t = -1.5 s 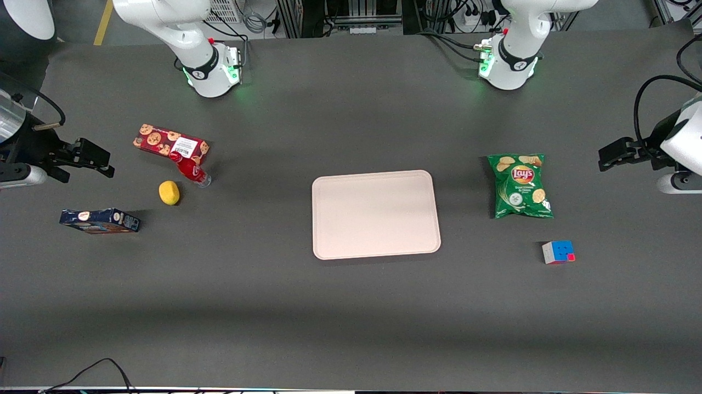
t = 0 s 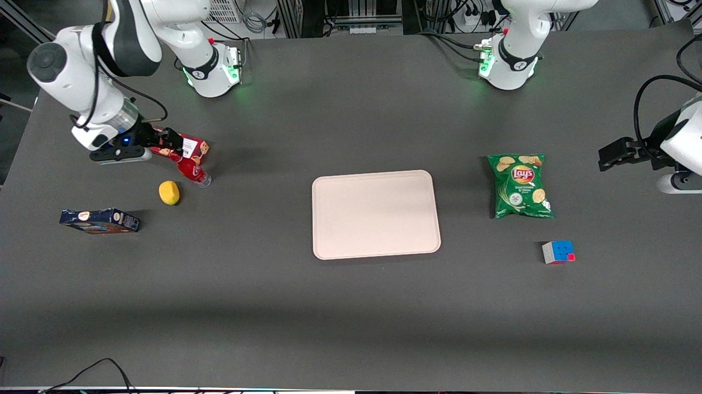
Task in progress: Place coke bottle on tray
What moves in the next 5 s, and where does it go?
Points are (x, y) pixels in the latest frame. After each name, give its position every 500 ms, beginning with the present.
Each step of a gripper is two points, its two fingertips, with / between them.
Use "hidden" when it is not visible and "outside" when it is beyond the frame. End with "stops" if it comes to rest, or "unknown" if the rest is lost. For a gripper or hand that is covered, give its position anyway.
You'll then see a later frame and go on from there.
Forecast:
red coke bottle: (192, 171) (192, 171) (192, 171) (191, 171) (185, 169) (160, 151) (200, 151) (248, 174) (297, 197) (331, 213) (331, 213)
gripper: (150, 157)/(181, 154) (162, 159)/(191, 156) (168, 161)/(194, 158) (177, 162)/(187, 161) (167, 160)/(177, 159) (131, 136)/(144, 134) (185, 135)/(200, 134) (286, 175)/(299, 175) (315, 200)/(326, 201) (322, 207)/(333, 207) (315, 209)/(341, 212)

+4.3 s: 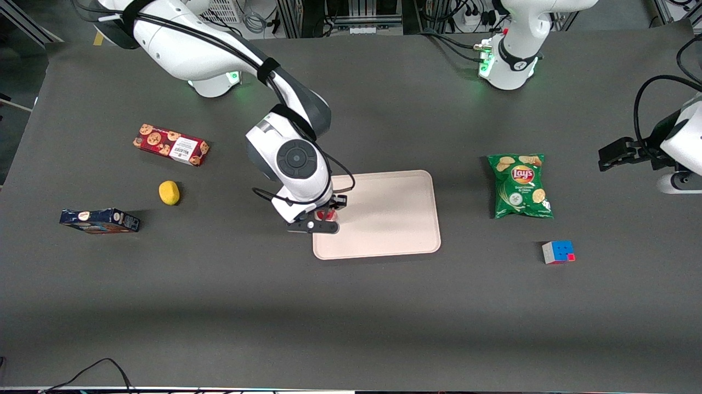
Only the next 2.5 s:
gripper: (319, 208)/(330, 209) (318, 209)/(338, 211) (290, 212)/(325, 218) (201, 196)/(239, 200) (106, 167)/(144, 166) (80, 155)/(118, 152)

